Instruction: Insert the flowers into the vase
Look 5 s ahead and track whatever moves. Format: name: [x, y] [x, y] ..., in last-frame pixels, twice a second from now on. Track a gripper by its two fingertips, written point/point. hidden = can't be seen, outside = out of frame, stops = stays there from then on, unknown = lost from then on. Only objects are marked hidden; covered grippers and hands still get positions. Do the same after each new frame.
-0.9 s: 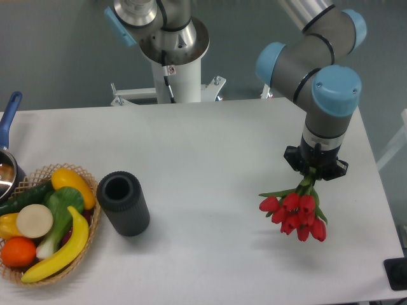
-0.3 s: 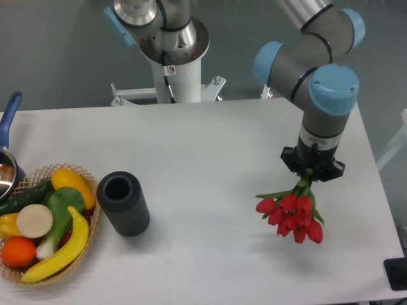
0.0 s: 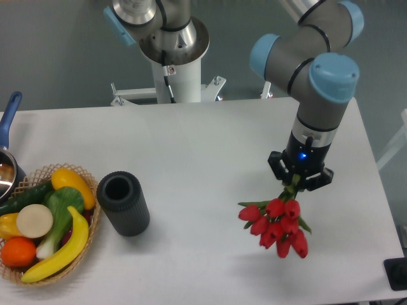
red tulip bouquet: [277, 222] [249, 240] [174, 231] [126, 170] [90, 142] [76, 155] [73, 169] [75, 177] [82, 188] [93, 195] [105, 195]
gripper: [291, 192]/[291, 192] [258, 219]/[256, 218] [196, 231]/[191, 227] [144, 176]/[139, 171] [107, 158]/[103, 153] [94, 171]/[90, 165] [93, 185]/[89, 179] [92, 187]/[87, 179] [101, 193]/[96, 184] [115, 203]/[107, 192] [141, 205]/[118, 175]

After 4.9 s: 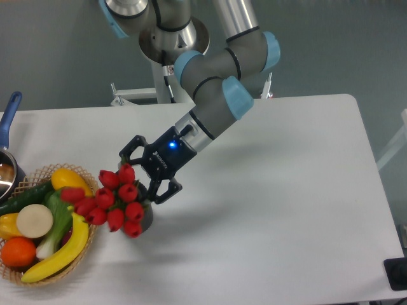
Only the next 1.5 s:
red tulip bouquet: [108, 200] [95, 175] [92, 171] [92, 171]
gripper: [138, 207]/[116, 178] [152, 195]/[127, 166] [184, 191]/[155, 164] [261, 185]/[225, 165]

